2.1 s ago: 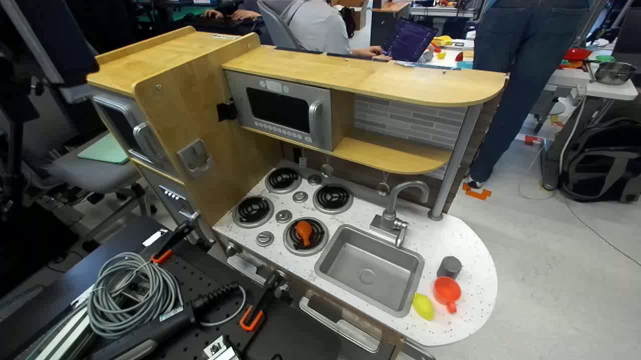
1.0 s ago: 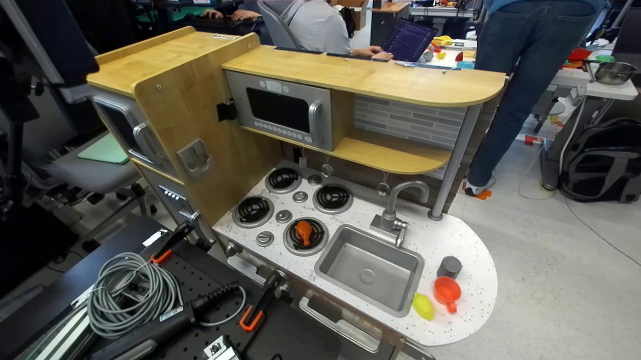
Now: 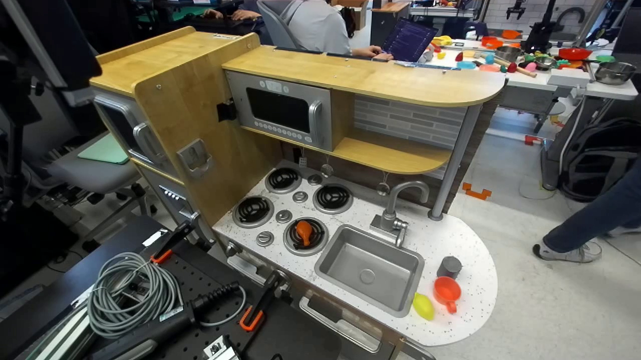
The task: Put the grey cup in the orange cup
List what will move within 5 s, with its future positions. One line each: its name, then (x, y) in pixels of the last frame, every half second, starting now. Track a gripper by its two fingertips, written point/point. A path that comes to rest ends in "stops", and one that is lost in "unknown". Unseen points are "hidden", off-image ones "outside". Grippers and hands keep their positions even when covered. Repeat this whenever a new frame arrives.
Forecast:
gripper: (91, 132)/(33, 125) (157, 157)/(101, 142) (246, 211)/(202, 186) (287, 258)/(255, 227) (339, 274)/(316, 240) (401, 284)/(383, 249) (430, 280)/(416, 247) (443, 270)/(431, 240) (452, 278)/(443, 248) (460, 274)/(451, 245) (458, 271)/(453, 256)

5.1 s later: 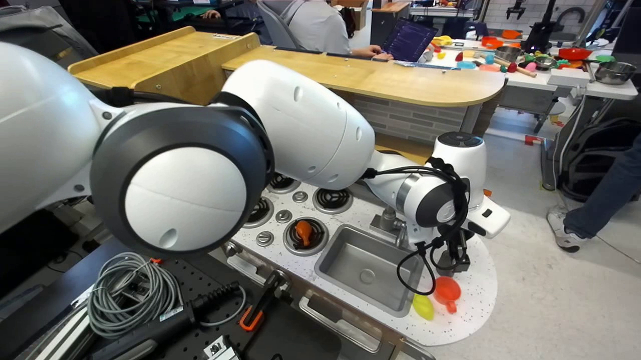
grey cup: (448, 265) (449, 254) (450, 243) (448, 250) (446, 259) (451, 286) (457, 295) (455, 286) (454, 280) (453, 275) (451, 271)
gripper: (458, 270)/(453, 256) (460, 262)/(456, 250) (461, 249)/(457, 237) (454, 242)/(450, 230) (455, 256)/(451, 243) (465, 292)/(460, 276) (469, 302)/(464, 286) (467, 292)/(462, 278) (469, 272)/(464, 258) (463, 272)/(458, 259) (464, 276)/(459, 262)

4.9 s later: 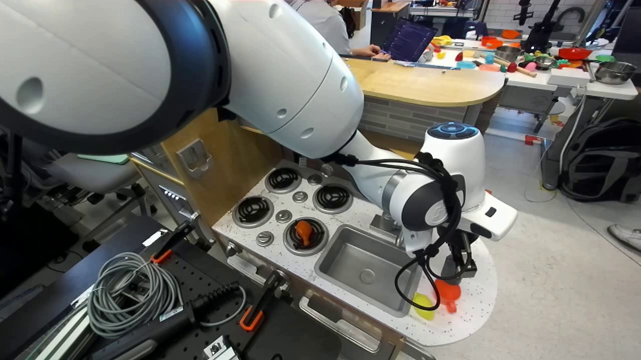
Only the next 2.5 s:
grey cup: (452, 270) (449, 278) (447, 285) stops
gripper: (463, 275)/(458, 262) (462, 283)/(457, 269) (460, 287)/(453, 264) (444, 264)/(431, 233) (369, 239)/(354, 212) (323, 218)/(300, 196)

